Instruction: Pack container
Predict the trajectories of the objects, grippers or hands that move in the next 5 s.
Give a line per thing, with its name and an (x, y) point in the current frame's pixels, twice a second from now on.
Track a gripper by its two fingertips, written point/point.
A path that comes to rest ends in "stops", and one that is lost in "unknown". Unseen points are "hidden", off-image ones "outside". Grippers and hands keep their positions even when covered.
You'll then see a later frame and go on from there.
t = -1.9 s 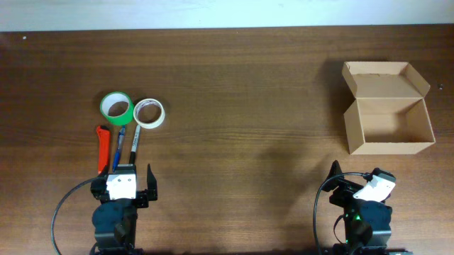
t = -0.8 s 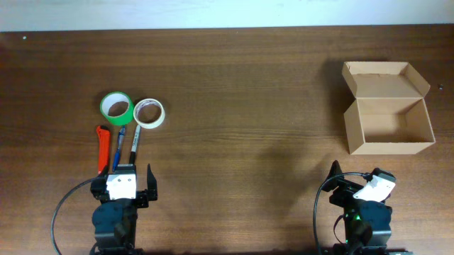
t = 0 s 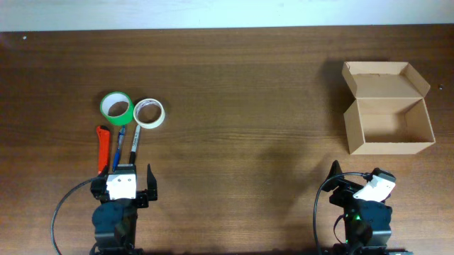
open cardboard box: (388, 108) (388, 108) (388, 108) (388, 108) (388, 108) (388, 108) (385, 103) (367, 74) (292, 42) (219, 61) (220, 76)
robot's left gripper: (109, 167)/(148, 166) (88, 153)/(131, 146) (21, 77)/(66, 65) (25, 60)/(68, 53) stops
robot's right gripper: (336, 162)/(369, 174) (337, 155)/(371, 167) (390, 98)/(429, 119) (430, 85)/outside (427, 107)/outside (413, 119)/(446, 123) (419, 123)/(420, 123) (414, 103)/(414, 103) (303, 56)/(303, 56) (255, 82)/(255, 82) (253, 94)/(253, 94)

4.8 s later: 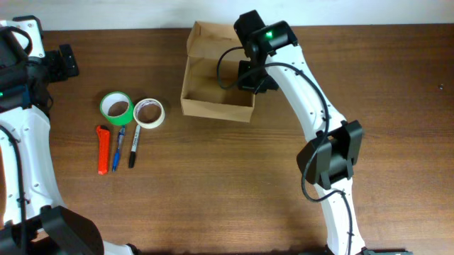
open cardboard box: (220, 72) (220, 81) (219, 89) stops
robot's left gripper: (25, 59)/(68, 53) (25, 59)/(68, 53) (25, 59)/(68, 53) (25, 59)/(68, 53) (34, 57)/(76, 52) (90, 65)/(116, 65) (110, 84)/(130, 85) (94, 108)/(109, 106) (88, 110)/(103, 107) (91, 111)/(105, 108) (100, 110)/(105, 109)
robot's right gripper: (254, 89)/(254, 89) (252, 97)/(252, 97) (245, 98)/(259, 97) (258, 74)/(281, 74) (428, 60)/outside outside stops

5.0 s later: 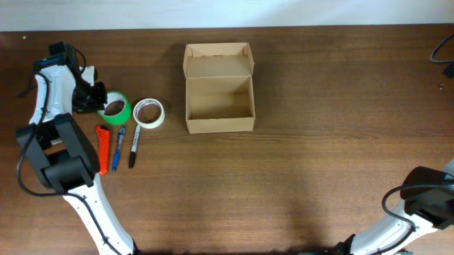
green tape roll: (114, 108) (128, 86) (143, 64) (172, 61) (218, 80) (234, 89) (234, 92) (234, 95) (234, 98) stops
robot's left gripper: (100, 111)/(106, 109) (104, 112)/(105, 112) (104, 59)/(104, 59) (195, 58)/(196, 58) (223, 68)/(223, 69) (227, 79)/(228, 80) (228, 84)/(228, 84) (228, 83)/(229, 84) (223, 84)/(229, 90) (155, 40)/(166, 46) (121, 102)/(135, 103)

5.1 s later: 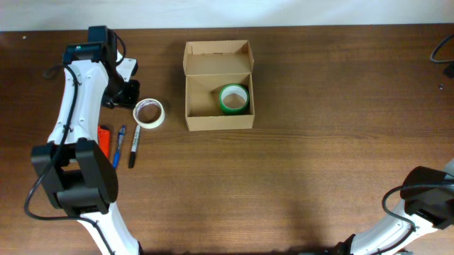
white masking tape roll: (149, 113) (149, 113) (149, 113) (151, 114) (146, 83) (183, 53) (225, 77) (233, 96) stops
robot's left gripper: (122, 105)/(135, 106) (130, 110)/(141, 110) (132, 105)/(143, 106) (139, 116)/(145, 116) (137, 99)/(137, 99) (171, 39)/(172, 39) (221, 71)/(222, 71) (226, 90)/(226, 90) (226, 88)/(228, 90) (213, 84)/(225, 95) (101, 47)/(130, 56)

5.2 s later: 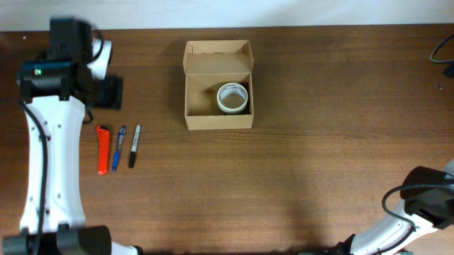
orange utility knife: (104, 149) (104, 149) (104, 149) (104, 149) (99, 145) (83, 59) (197, 56) (221, 87) (218, 98) (215, 109) hidden
robot's left gripper: (86, 97)/(116, 99) (92, 146)/(112, 142) (97, 151)/(114, 148) (100, 148)/(113, 147) (104, 147)/(107, 146) (90, 41)/(94, 42) (209, 51)/(211, 55) (228, 84)/(229, 87) (221, 107)/(222, 110) stops

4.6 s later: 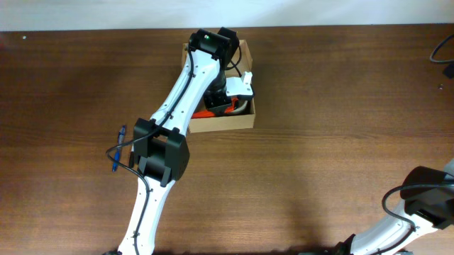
white masking tape roll: (233, 100) (232, 105) (231, 110) stops
blue pen: (118, 149) (118, 149) (118, 149) (118, 149) (118, 149) (118, 149) (118, 149) (117, 146) (111, 134) (115, 40) (215, 81)
robot's left gripper: (221, 109)/(222, 112) (221, 109)/(222, 113) (221, 107)/(223, 116) (202, 69)/(212, 88) (108, 91)/(125, 99) (106, 136)/(123, 136) (110, 146)/(126, 146) (118, 149)/(120, 149) (110, 131)/(111, 131) (118, 42)/(118, 42) (218, 80)/(218, 81)

